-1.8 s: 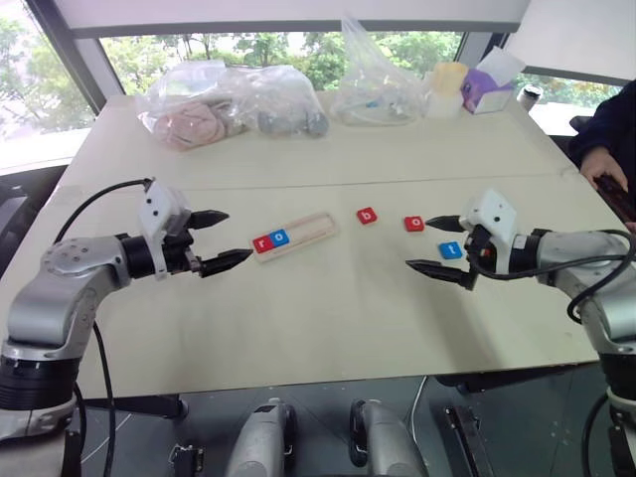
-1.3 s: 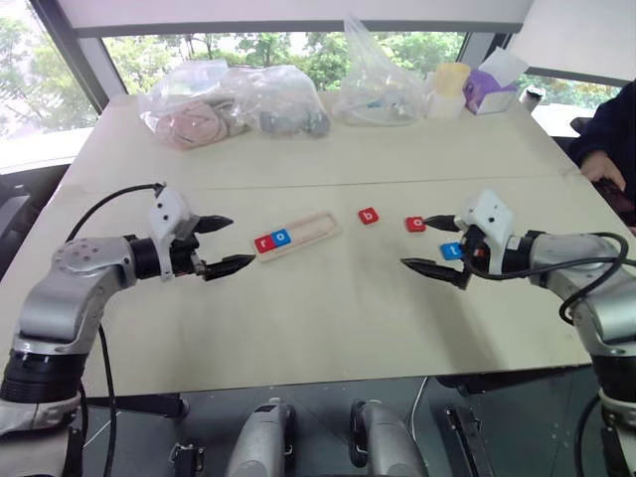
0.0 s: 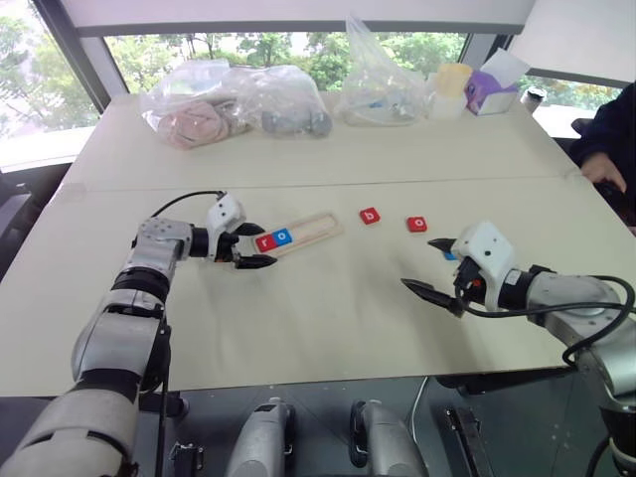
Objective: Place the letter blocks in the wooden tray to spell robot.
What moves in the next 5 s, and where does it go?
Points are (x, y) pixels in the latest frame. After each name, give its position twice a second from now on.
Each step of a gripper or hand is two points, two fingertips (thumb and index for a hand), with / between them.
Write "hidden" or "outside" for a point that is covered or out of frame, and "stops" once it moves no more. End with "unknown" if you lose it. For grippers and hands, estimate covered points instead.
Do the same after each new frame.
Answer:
wooden tray: (297, 236) (297, 236) (302, 242) (314, 259) (332, 275) (344, 284) (348, 286) (349, 286) (345, 285) (341, 283) (336, 283)
red letter r block: (265, 242) (265, 242) (269, 248) (279, 260) (295, 274) (306, 280) (309, 282) (310, 283) (307, 282) (303, 280) (298, 280)
blue letter o block: (282, 236) (282, 236) (286, 242) (297, 257) (314, 272) (324, 279) (328, 281) (329, 282) (325, 281) (322, 279) (317, 279)
left gripper: (266, 232)/(278, 260) (266, 230)/(279, 259) (271, 235)/(282, 264) (283, 248)/(289, 279) (300, 261)/(304, 294) (311, 267)/(314, 302) (315, 269)/(319, 305) (315, 268)/(320, 308) (306, 260)/(313, 303) (297, 253)/(306, 297) (273, 252)/(289, 296)
right gripper: (426, 242)/(400, 279) (426, 241)/(400, 278) (426, 239)/(399, 276) (426, 236)/(399, 274) (427, 237)/(399, 274) (425, 238)/(397, 275) (423, 240)/(395, 276) (419, 238)/(392, 272) (403, 225)/(377, 251) (387, 212)/(362, 230) (362, 207)/(348, 223)
human hand: (594, 183)/(625, 192) (592, 184)/(623, 192) (591, 184)/(623, 192) (593, 185)/(625, 194) (598, 189)/(630, 198) (601, 191)/(633, 200) (601, 191)/(633, 201) (600, 190)/(632, 200) (594, 186)/(626, 195) (588, 182)/(619, 190) (581, 178)/(612, 186)

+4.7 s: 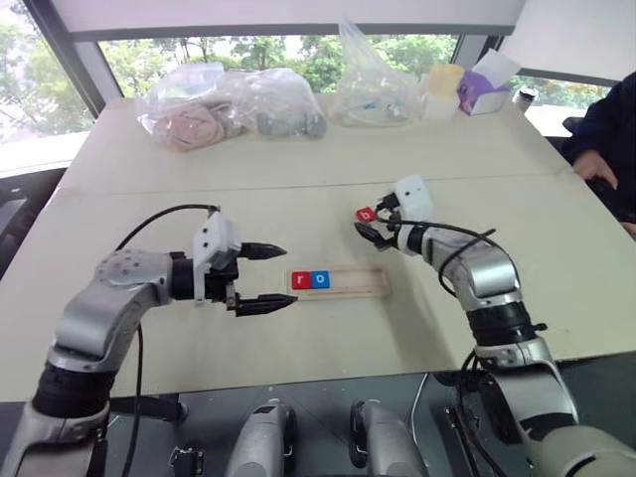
red letter b block: (366, 216) (361, 215) (366, 214) (399, 225) (427, 265) (424, 270) (421, 275) (421, 278) (419, 278) (366, 271) (346, 276)
left gripper: (288, 252)/(298, 298) (267, 250)/(286, 294) (265, 244)/(284, 287) (273, 245)/(290, 289) (282, 247)/(297, 292) (281, 246)/(296, 291) (281, 244)/(296, 290) (280, 241)/(295, 288) (281, 241)/(296, 288) (276, 250)/(292, 295) (271, 255)/(287, 302)
right gripper: (376, 207)/(354, 224) (356, 206)/(345, 222) (356, 203)/(350, 219) (389, 215)/(388, 229) (417, 252)/(416, 274) (417, 253)/(416, 282) (417, 254)/(415, 290) (417, 263)/(416, 303) (416, 267)/(416, 288) (361, 261)/(363, 282) (342, 265)/(342, 287)

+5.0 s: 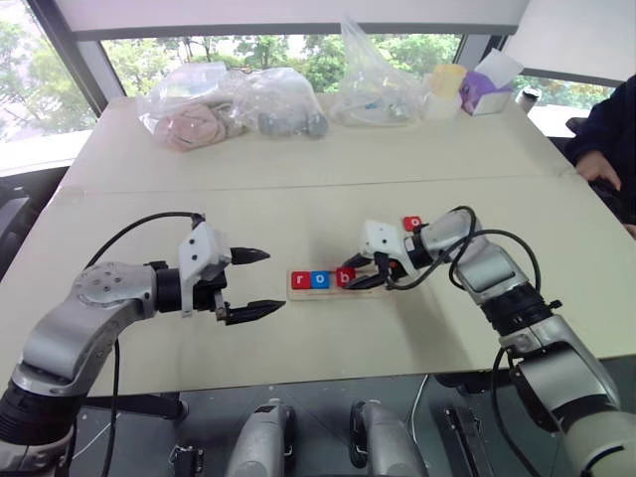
red letter b block: (346, 276) (340, 276) (337, 275) (336, 275) stops
red letter o block: (412, 224) (411, 224) (411, 223) (409, 222) (405, 222) (406, 222) hidden hidden (399, 222) (406, 239) (413, 261)
right gripper: (342, 265)/(342, 287) (337, 265)/(337, 286) (332, 259)/(332, 287) (329, 240)/(333, 281) (336, 228)/(331, 267) (339, 218)/(332, 258) (359, 203)/(348, 238) (373, 203)/(367, 230) (388, 204)/(387, 223) (400, 218)/(391, 240) (414, 237)/(395, 263)

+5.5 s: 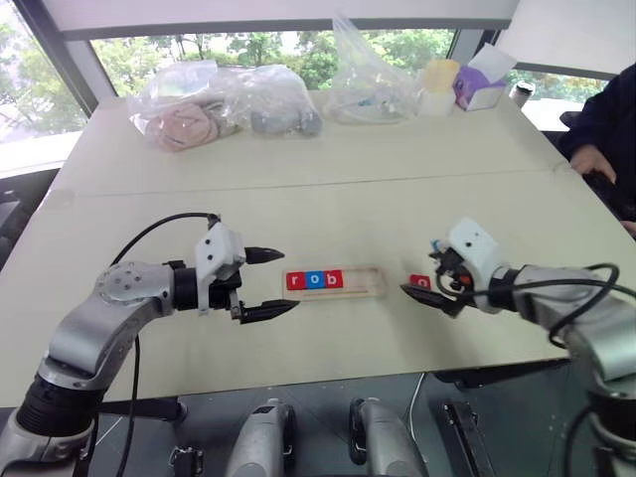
red letter o block: (420, 283) (421, 284) (421, 284) (398, 277) (354, 275) stops
blue letter t block: (442, 246) (446, 247) (446, 247) (441, 246) hidden hidden hidden hidden hidden (445, 251) (422, 278)
right gripper: (428, 255)/(399, 285) (422, 261)/(414, 298) (418, 273)/(416, 296) (396, 267)/(394, 288) (351, 265)/(351, 286) (350, 265)/(350, 286) (347, 255)/(351, 295) (376, 238)/(376, 273) (411, 232)/(407, 259) (438, 234)/(431, 253) (414, 255)/(409, 278)

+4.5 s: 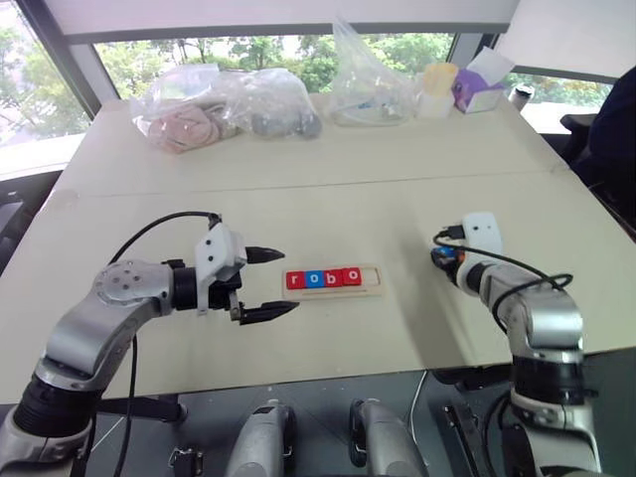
blue letter t block: (445, 251) (422, 278) (423, 282) (422, 282) (422, 282) (415, 281) (398, 277) (382, 273) (372, 272) stops
right gripper: (438, 234)/(431, 253) (414, 255)/(409, 278) (426, 260)/(399, 280) (423, 260)/(421, 300) (423, 268)/(426, 303) (414, 271)/(415, 291) (398, 268)/(399, 288) (381, 264)/(382, 284) (371, 257)/(372, 281) (367, 236)/(370, 275) (379, 228)/(378, 269)

